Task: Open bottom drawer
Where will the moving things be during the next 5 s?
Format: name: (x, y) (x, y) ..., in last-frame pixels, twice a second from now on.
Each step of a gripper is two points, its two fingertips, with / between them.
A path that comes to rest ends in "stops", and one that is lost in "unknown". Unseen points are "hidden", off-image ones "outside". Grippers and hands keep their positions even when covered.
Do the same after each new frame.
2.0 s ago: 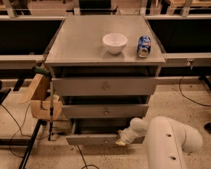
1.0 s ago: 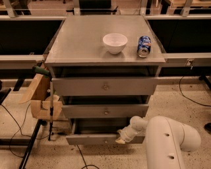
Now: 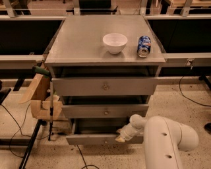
white robot gripper with yellow fingers: (116, 139)/(117, 132) (116, 139)/(116, 132) (115, 140)/(116, 132) (116, 146)/(117, 132) (120, 154)/(122, 130) (125, 161)/(128, 134) (130, 168)/(135, 138) (130, 168)/(134, 139) (129, 168)/(133, 139) (125, 166)/(126, 137) (124, 162)/(123, 134)

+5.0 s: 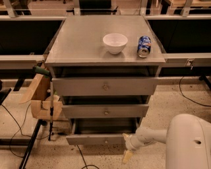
white robot gripper with yellow fingers: (124, 162)/(123, 134) (123, 159)/(123, 130) (123, 155)/(123, 128) (123, 154)/(124, 128) (123, 152)/(125, 131) (123, 148)/(126, 132) (124, 147)/(126, 132) (124, 142)/(125, 132) (124, 140)/(125, 133) stops

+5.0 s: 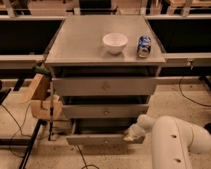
white robot gripper with yellow fingers: (124, 139)/(125, 133) (124, 144)/(124, 133) (125, 151)/(125, 132) (126, 159)/(125, 132) (125, 160)/(124, 133) (124, 159)/(124, 132) (124, 156)/(124, 130) (124, 154)/(125, 128) (124, 150)/(125, 129) (124, 145)/(125, 130) (124, 140)/(125, 132)

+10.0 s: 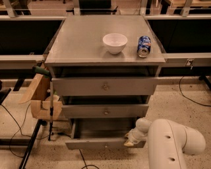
white robot gripper with yellow fingers: (124, 144)/(125, 136) (124, 144)/(125, 136) (124, 144)/(125, 136) (124, 146)/(125, 136) (124, 150)/(125, 137) (126, 158)/(124, 135) (126, 162)/(124, 136) (124, 158)/(124, 138) (123, 153)/(124, 142) stops

